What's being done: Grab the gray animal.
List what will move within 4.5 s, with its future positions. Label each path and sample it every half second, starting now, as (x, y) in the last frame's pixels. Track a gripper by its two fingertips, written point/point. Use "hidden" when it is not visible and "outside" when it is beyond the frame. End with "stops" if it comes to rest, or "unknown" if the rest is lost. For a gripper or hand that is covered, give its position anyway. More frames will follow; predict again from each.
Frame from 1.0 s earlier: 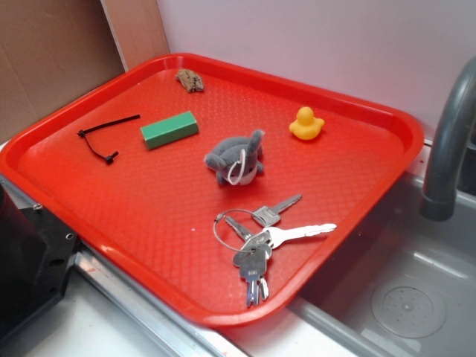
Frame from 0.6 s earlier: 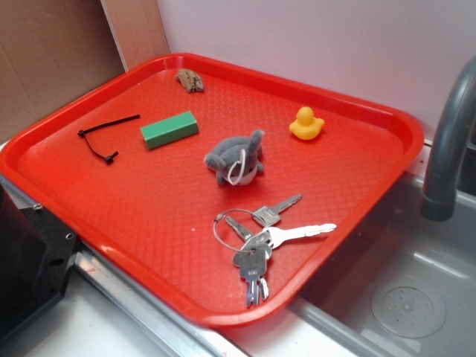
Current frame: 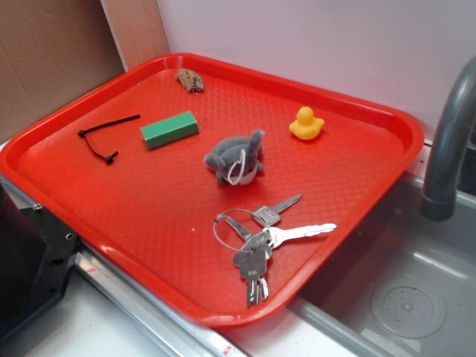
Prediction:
gray plush animal: (236, 159) (236, 159) (236, 159) (236, 159) (236, 159) (232, 159) (226, 160) (218, 160) (206, 158) (209, 105)
black two-finger gripper: outside outside outside outside (172, 79)/(240, 93) (172, 123)/(235, 140) (180, 136)/(241, 152) (187, 148)/(244, 163) (186, 152)/(231, 164) (190, 97)/(231, 106)

